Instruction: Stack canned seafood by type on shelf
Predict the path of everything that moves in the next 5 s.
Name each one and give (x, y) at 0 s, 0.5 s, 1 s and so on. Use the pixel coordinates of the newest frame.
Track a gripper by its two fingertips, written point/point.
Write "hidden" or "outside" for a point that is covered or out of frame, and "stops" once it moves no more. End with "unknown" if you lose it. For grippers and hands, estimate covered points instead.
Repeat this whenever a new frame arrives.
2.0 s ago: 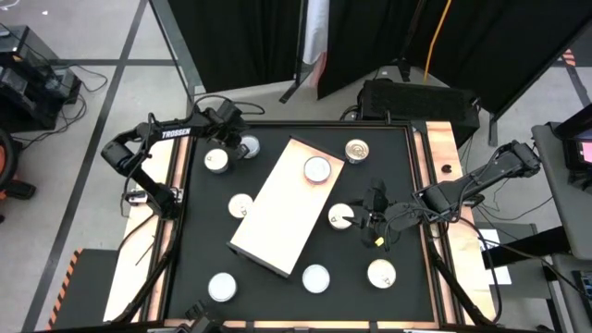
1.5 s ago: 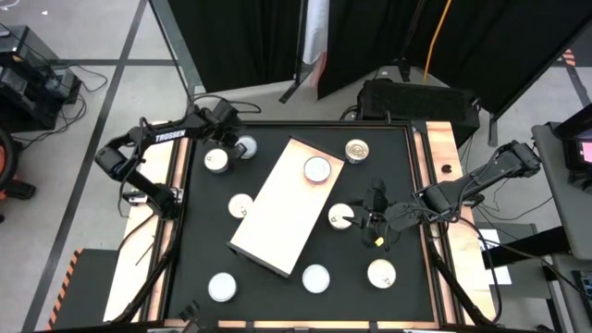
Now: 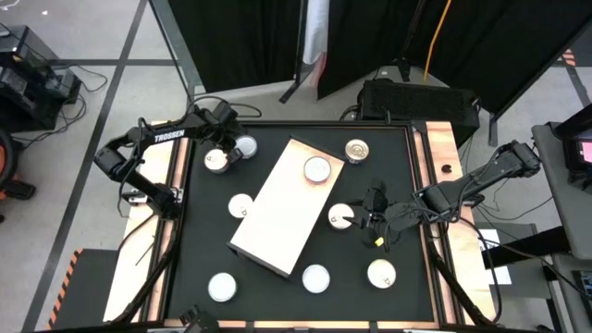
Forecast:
silver can with green label: (245, 147) (245, 147) (245, 147) (243, 147) (238, 148) (233, 152) (231, 152) (231, 152) (232, 152) (233, 152) hidden
left gripper: (241, 154)/(228, 165) (241, 154)/(228, 165) (241, 154)/(228, 165) (241, 155)/(228, 165) (239, 158)/(227, 168) (237, 162)/(226, 171) (235, 161)/(223, 171) (230, 157)/(217, 166) (227, 157)/(209, 165) (236, 159)/(208, 164) (238, 162)/(213, 166)

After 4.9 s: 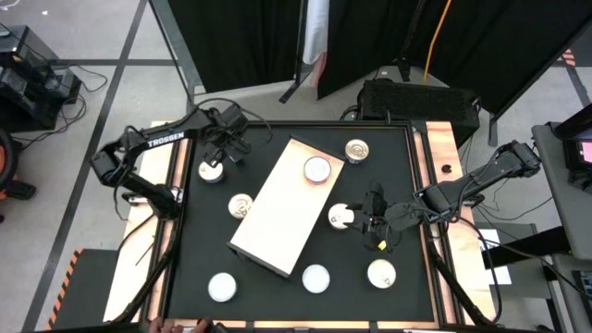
silver can with green label: hidden hidden hidden hidden (240, 122) (253, 142) (273, 175) (288, 198) (295, 203) (297, 199) (298, 197)
left gripper: (238, 162)/(213, 166) (237, 161)/(214, 165) (237, 161)/(215, 164) (237, 155)/(217, 160) (236, 128)/(228, 136) (248, 137)/(243, 145) (267, 171)/(260, 175) (282, 194)/(275, 196) (290, 201)/(283, 203) (293, 196)/(286, 199) (294, 193)/(287, 196)

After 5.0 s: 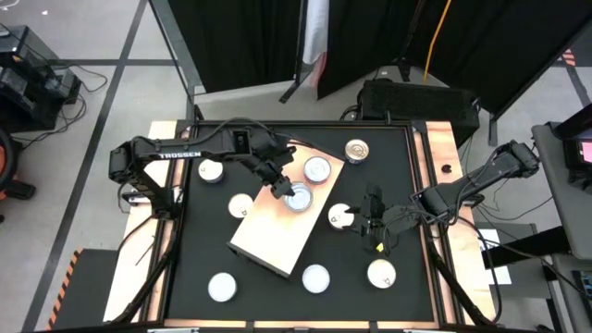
left gripper: (294, 193)/(287, 196) (294, 192)/(287, 195) (294, 193)/(286, 197) (287, 182)/(266, 189) (253, 172)/(241, 187) (243, 177)/(234, 195) (229, 185)/(221, 202) (219, 198)/(207, 214) (219, 201)/(208, 220) (222, 195)/(214, 216) (230, 189)/(224, 213)
right gripper: (342, 227)/(344, 211) (342, 227)/(344, 211) (342, 227)/(344, 211) (335, 225)/(338, 209) (323, 221)/(326, 208) (314, 217)/(318, 206) (322, 234)/(327, 227) (332, 261)/(338, 257) (341, 270)/(346, 263) (351, 252)/(355, 239) (358, 249)/(361, 235)

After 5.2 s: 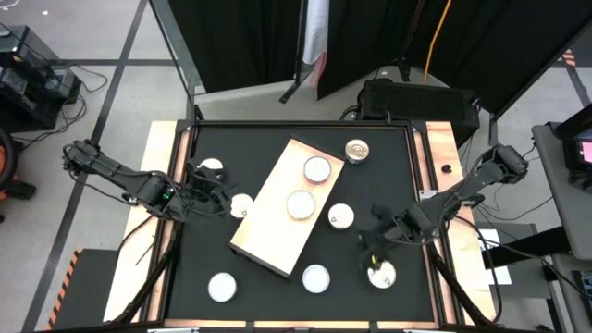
right gripper: (361, 250)/(363, 236) (377, 275)/(375, 263) (384, 285)/(383, 271) (382, 285)/(382, 270) (383, 286)/(382, 270) (384, 287)/(384, 270) (384, 289)/(385, 272) (382, 292)/(387, 276) (383, 298)/(388, 281) (390, 305)/(396, 289) (373, 282)/(382, 265)

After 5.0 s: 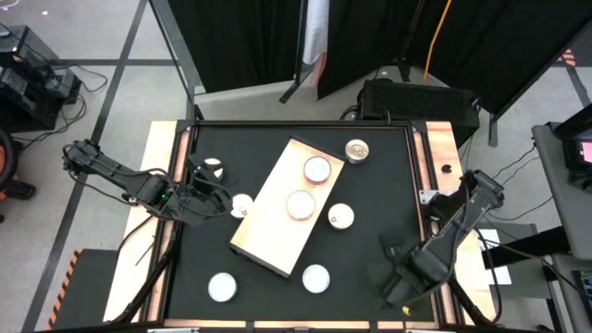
gold can with blue and pink label: hidden hidden hidden hidden hidden (360, 298) (326, 280) (285, 230) (268, 197) (265, 187) (263, 183)
left gripper: (240, 179)/(239, 209) (240, 180)/(240, 209) (241, 180)/(241, 210) (242, 181)/(242, 210) (242, 184)/(245, 212) (243, 187)/(248, 213) (243, 196)/(228, 223) (236, 207)/(230, 231) (244, 211)/(247, 219) (247, 201)/(246, 212) (247, 190)/(250, 201)
right gripper: (373, 282)/(382, 265) (375, 284)/(387, 267) (377, 287)/(392, 269) (378, 290)/(393, 272) (371, 297)/(379, 279) (364, 304)/(365, 286) (333, 289)/(332, 270) (296, 239)/(297, 218) (269, 203)/(277, 187) (267, 190)/(275, 177) (265, 187)/(274, 173)

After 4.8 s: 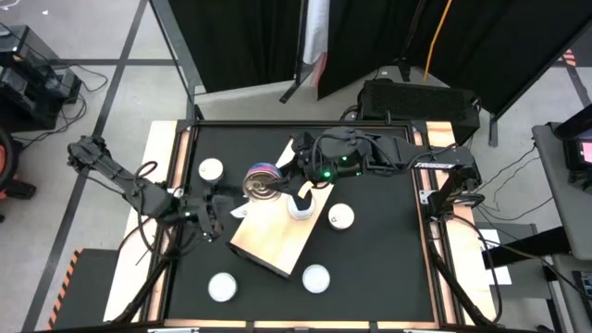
gold can with blue and pink label: (263, 182) (263, 184) (263, 185) (263, 186) (264, 203) (267, 220) (272, 230) (274, 228) (280, 230) stops
left gripper: (245, 191)/(248, 202) (251, 188)/(253, 199) (253, 188)/(256, 197) (254, 188)/(258, 196) (256, 203)/(262, 206) (258, 217)/(265, 218) (259, 227)/(265, 231) (262, 224)/(268, 229) (270, 225)/(278, 230) (271, 224)/(279, 234) (272, 222)/(274, 234)
right gripper: (265, 186)/(274, 172) (265, 188)/(274, 174) (266, 188)/(274, 173) (269, 187)/(276, 171) (302, 176)/(308, 157) (321, 182)/(326, 159) (310, 215)/(314, 189) (316, 213)/(321, 186) (317, 215)/(322, 187) stops

